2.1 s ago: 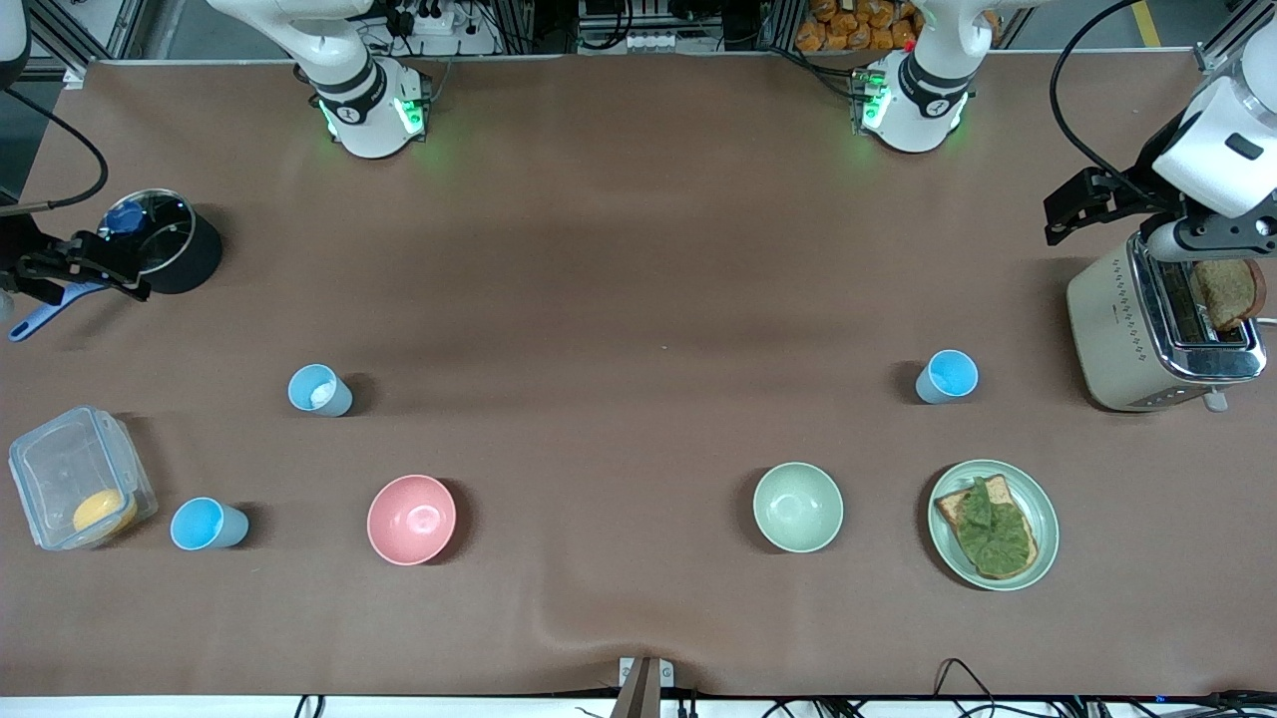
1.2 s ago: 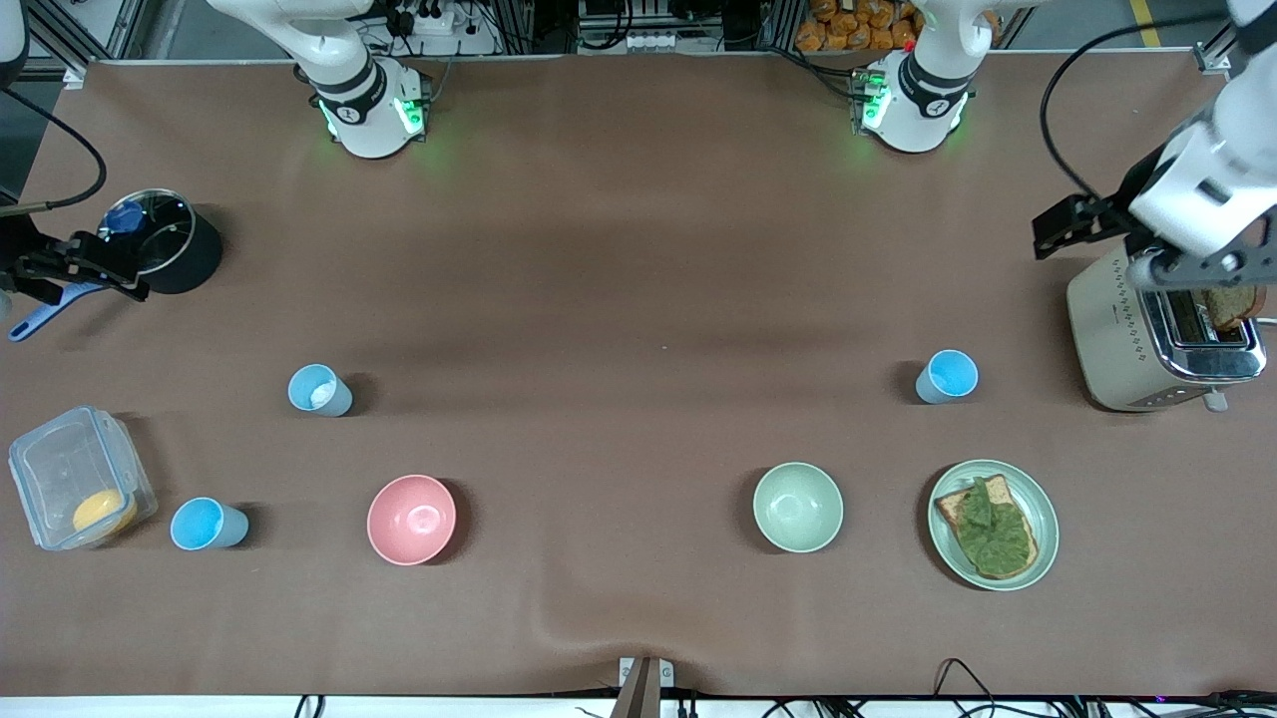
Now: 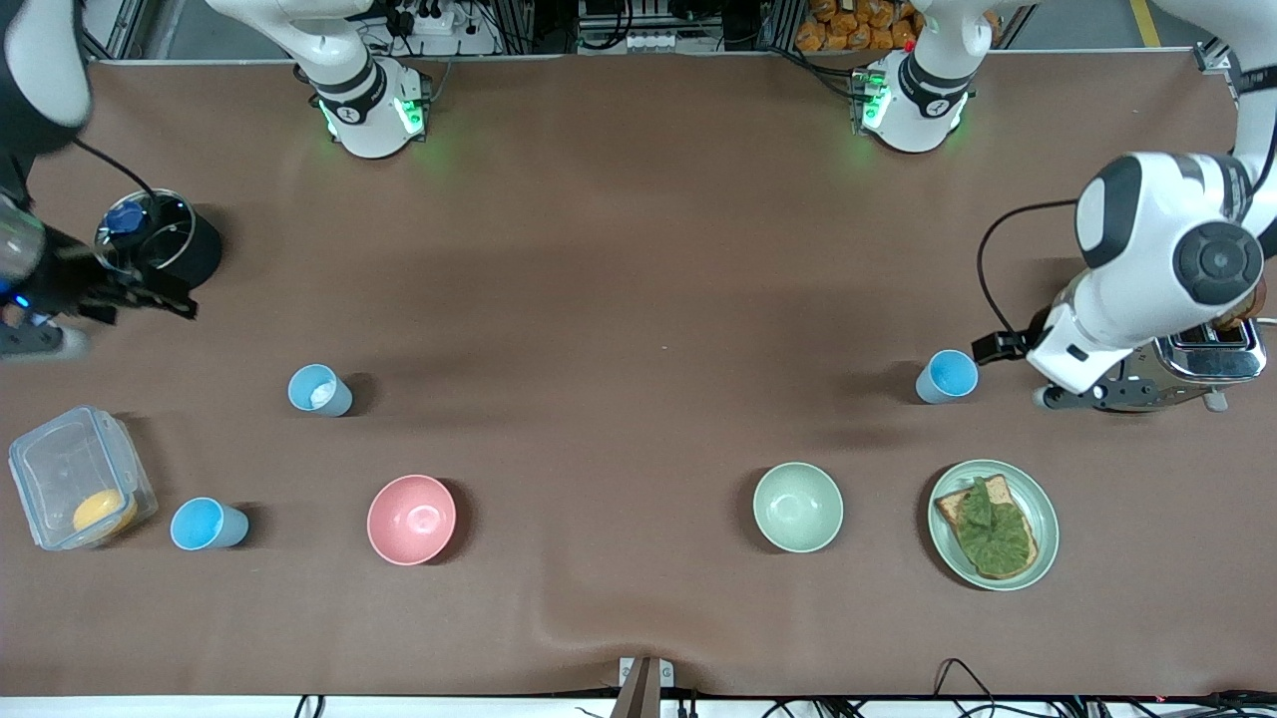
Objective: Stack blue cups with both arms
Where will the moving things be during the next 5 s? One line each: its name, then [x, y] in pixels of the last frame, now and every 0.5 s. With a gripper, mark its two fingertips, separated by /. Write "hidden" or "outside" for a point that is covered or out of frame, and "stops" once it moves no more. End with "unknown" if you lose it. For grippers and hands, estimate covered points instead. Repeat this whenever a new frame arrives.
pale blue cup: [319, 391] [319, 391] [319, 391] [319, 391] [318, 391] [356, 384] [443, 369] [517, 355] [583, 343] [646, 331] [646, 331]
bright blue cup: [946, 377] [946, 377] [947, 377] [949, 379] [965, 388] [965, 395] [933, 391] [905, 383] [881, 374] [857, 364] [825, 349]
robot's left gripper: [984, 361]/[1046, 354] [971, 377]/[1028, 370] [961, 384]/[1014, 377] [956, 381]/[985, 377] [981, 392]/[983, 392] [1013, 399]/[1015, 398] [968, 394]/[970, 394] [903, 376]/[905, 375] [891, 371]/[893, 370] [876, 363]/[878, 362] [848, 350]/[850, 349]
robot's right gripper: [116, 317]/[191, 312] [189, 394]/[252, 391] [247, 403]/[302, 401] [280, 394]/[325, 393] [309, 397]/[314, 397] [313, 391]/[316, 391] [405, 376]/[408, 376] [547, 346]/[550, 346] [617, 321]/[619, 322] [625, 329]/[638, 332] [608, 310]/[658, 317]

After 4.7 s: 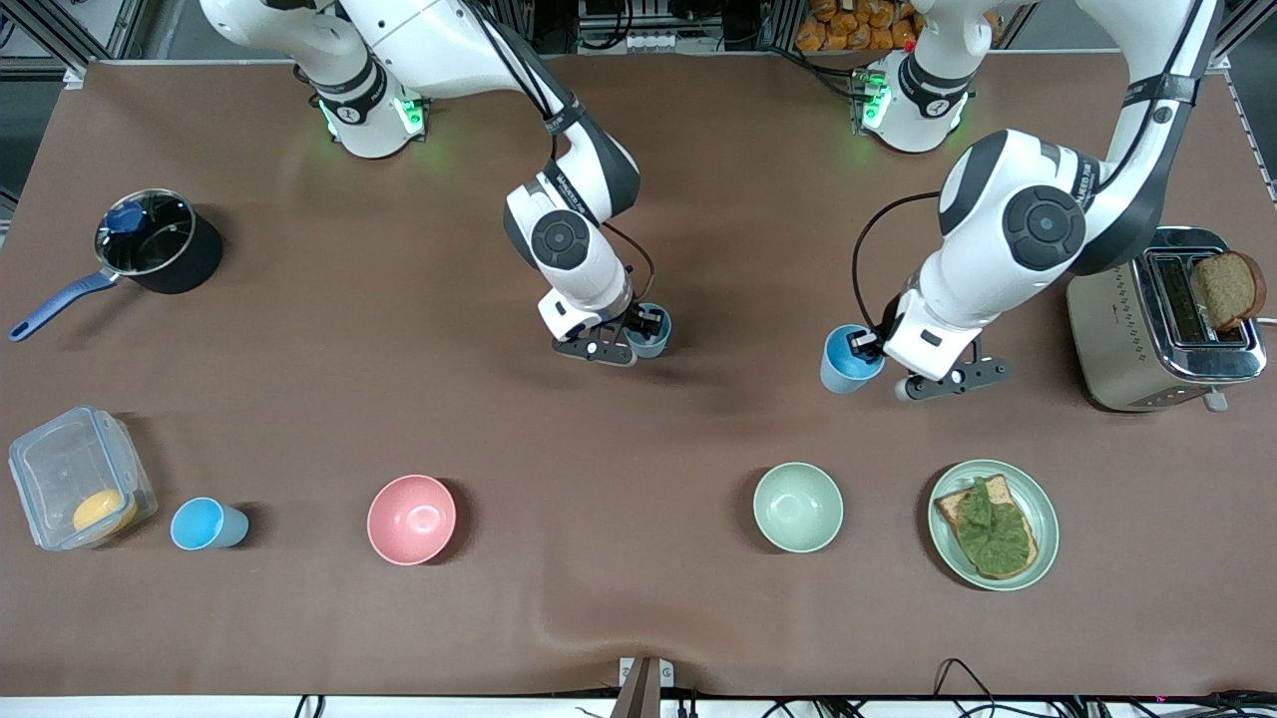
bright blue cup: [850, 359] [810, 343] [732, 315] [704, 314] [676, 314] [651, 314] [646, 320] stops
robot's left gripper: [868, 358]/[870, 358] [828, 342]/[830, 341] [750, 315]/[752, 315] [681, 305]/[682, 304] [673, 302]/[675, 302] [671, 308]/[672, 308] [665, 320]/[667, 320] [650, 332]/[676, 328] [675, 352]/[734, 341] [839, 392]/[906, 372] [990, 331]/[1071, 316]
robot's right gripper: [620, 329]/[647, 334] [589, 291]/[645, 298] [420, 322]/[486, 325] [229, 356]/[298, 356] [157, 347]/[232, 347] [107, 346]/[181, 352] [104, 319]/[176, 326] [84, 316]/[156, 325] [63, 326]/[139, 335] [56, 354]/[135, 357] [72, 311]/[148, 312]

